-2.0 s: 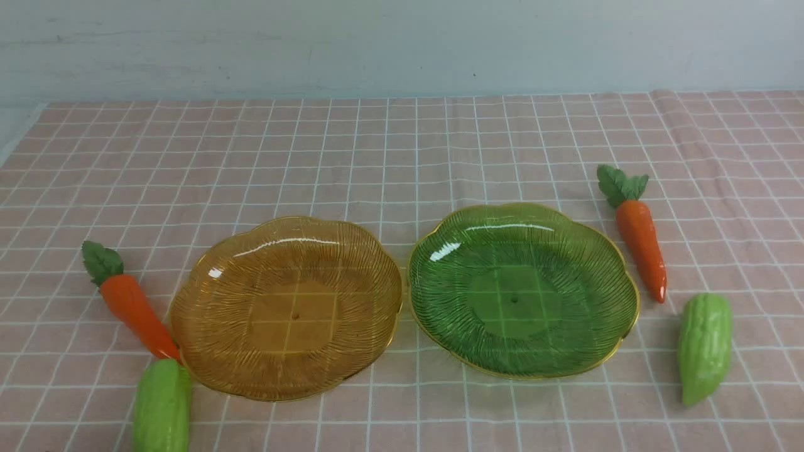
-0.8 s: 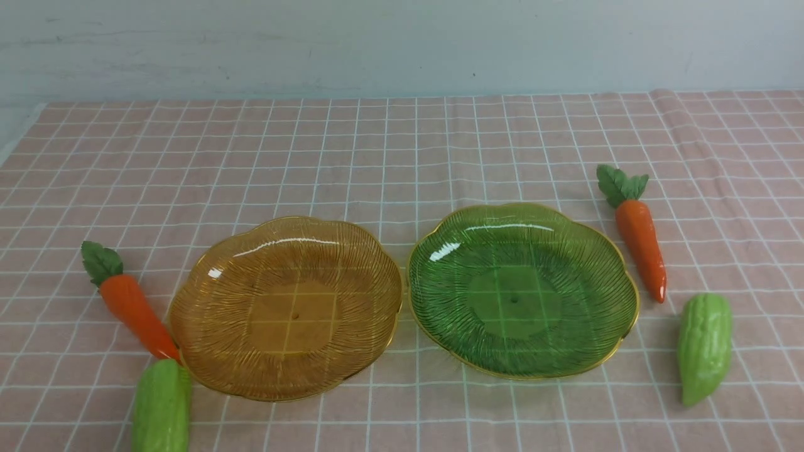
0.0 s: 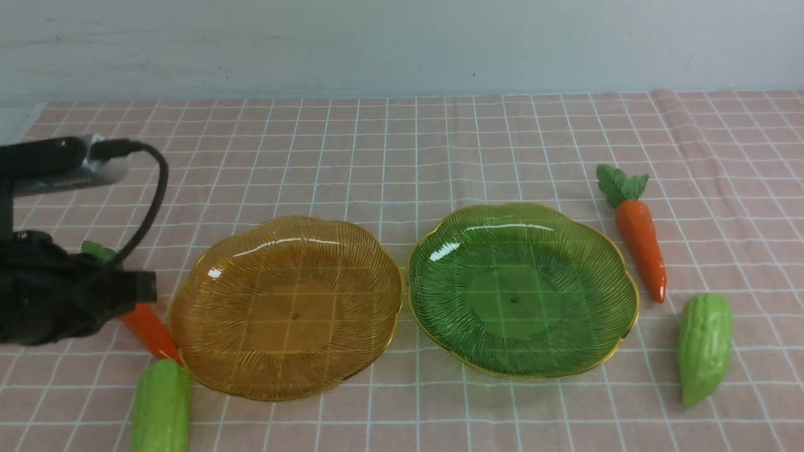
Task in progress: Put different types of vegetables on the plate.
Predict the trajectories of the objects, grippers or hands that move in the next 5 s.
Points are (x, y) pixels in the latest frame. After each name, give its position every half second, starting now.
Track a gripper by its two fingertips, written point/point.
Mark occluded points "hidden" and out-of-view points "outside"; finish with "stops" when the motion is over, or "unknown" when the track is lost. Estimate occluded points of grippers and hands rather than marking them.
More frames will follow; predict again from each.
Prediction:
orange carrot with green leaves: (131, 304) (131, 304) (129, 305) (189, 267) (354, 162) (454, 229) (494, 278) (503, 284) stops
orange carrot with green leaves: (636, 230) (636, 230) (636, 230) (636, 230) (636, 230) (636, 230) (652, 182) (655, 142) (578, 240) (557, 260) (544, 274)
robot's left gripper: (136, 299)/(136, 299) (74, 277)/(74, 277) (103, 321)/(151, 296) (110, 221)/(128, 213) (468, 191)/(488, 190) (482, 255)/(519, 256) (452, 206)/(469, 207) (282, 151)/(282, 151) (159, 301)/(159, 301) (133, 370)/(170, 371) (132, 416)/(201, 419)
robot's right gripper: outside outside (800, 258)/(800, 258) outside (680, 208)/(714, 210) (627, 257)/(669, 258) (657, 240)/(677, 241) (616, 180)/(637, 182) (575, 269)/(604, 272) (600, 259)/(644, 256) (650, 212)/(700, 208)

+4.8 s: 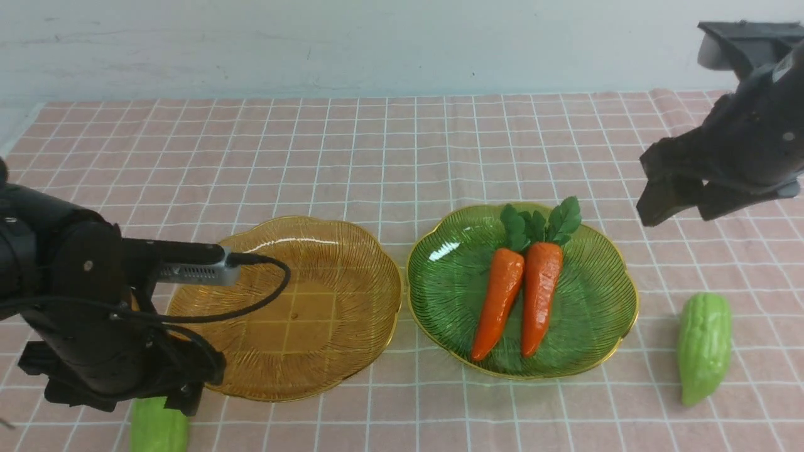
light green gourd: (161, 412) (161, 412) (160, 408) (142, 354) (228, 331) (301, 296) (308, 288) (308, 288) (310, 286) (311, 284) (319, 278)
light green gourd: (705, 347) (705, 347) (705, 347) (705, 347) (705, 347) (708, 348) (582, 238) (367, 293) (295, 297) (303, 301) (272, 309)
robot's left gripper: (127, 402)/(198, 404) (130, 421)/(195, 426) (148, 443)/(197, 443) (122, 373)/(164, 371) (253, 290)/(296, 290) (221, 250)/(223, 250) (124, 337)/(124, 337) (73, 381)/(73, 381) (5, 433)/(5, 433) outside outside
robot's right gripper: (643, 220)/(693, 216) (651, 212)/(701, 208) (650, 212)/(701, 208) (706, 268)/(760, 259) (674, 323)/(738, 329) (675, 274)/(719, 277) (353, 274)/(391, 275) (266, 297)/(304, 296) (263, 268)/(306, 262) (266, 238)/(309, 231) (267, 251)/(318, 246)

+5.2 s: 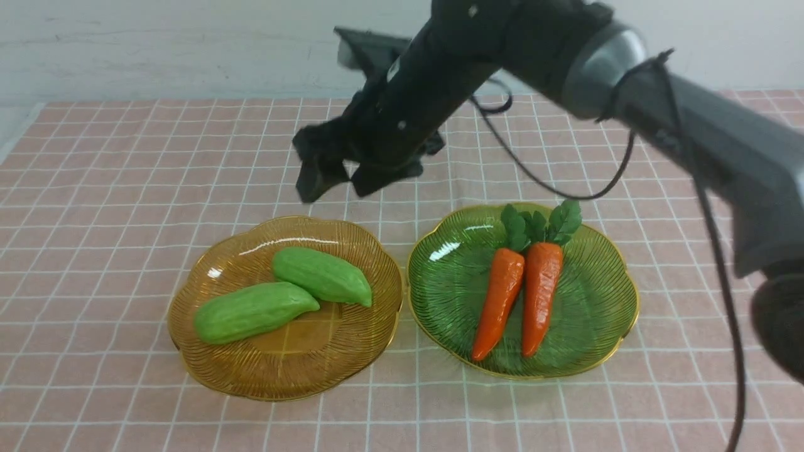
robot's right gripper: (300, 195)/(347, 191) (729, 48)/(729, 48) outside outside outside outside outside outside outside outside outside

